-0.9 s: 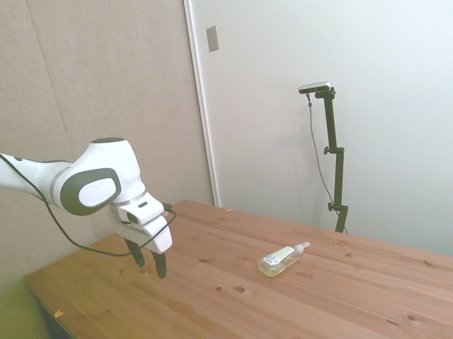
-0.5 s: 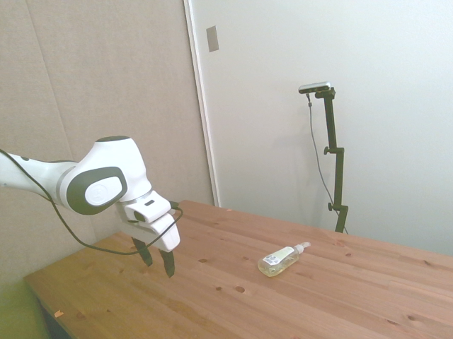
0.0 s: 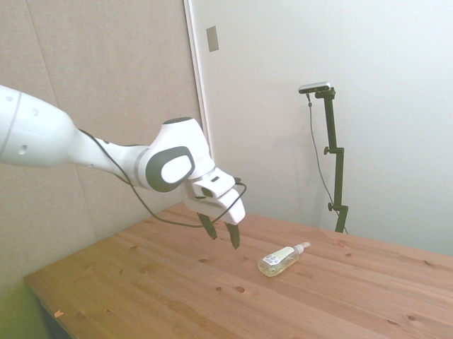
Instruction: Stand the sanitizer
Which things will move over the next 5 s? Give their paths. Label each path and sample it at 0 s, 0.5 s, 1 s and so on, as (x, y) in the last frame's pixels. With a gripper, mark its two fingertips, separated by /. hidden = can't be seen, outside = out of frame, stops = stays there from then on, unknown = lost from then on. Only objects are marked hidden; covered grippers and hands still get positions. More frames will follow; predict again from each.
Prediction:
clear sanitizer pump bottle: (282, 260) (282, 260) (282, 260) (282, 260) (282, 260) (282, 260) (281, 258) (280, 254) (279, 250) (273, 242) (267, 233)
gripper: (240, 243)/(220, 235) (272, 231)/(253, 224) (300, 237)/(281, 229) (308, 243)/(290, 235) (313, 250)/(295, 241) (313, 253)/(295, 243) (311, 252)/(300, 246) (308, 249)/(305, 247) (303, 232)/(302, 232) (287, 205)/(287, 205) (272, 203)/(272, 203)

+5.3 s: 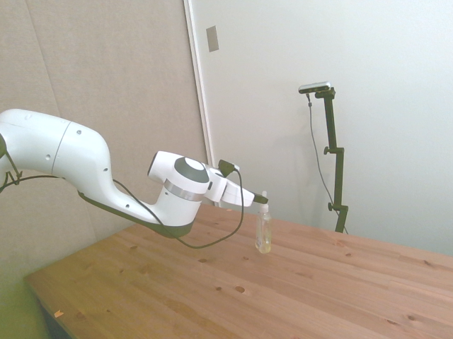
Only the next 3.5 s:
clear sanitizer pump bottle: (263, 228) (257, 232) (256, 236) stops
gripper: (262, 200)/(262, 200) (255, 208)/(254, 208) (256, 209)/(256, 209) (257, 213)/(253, 209) (259, 215)/(249, 208) (253, 218)/(240, 209) (243, 229)/(227, 220) (229, 230)/(211, 222)

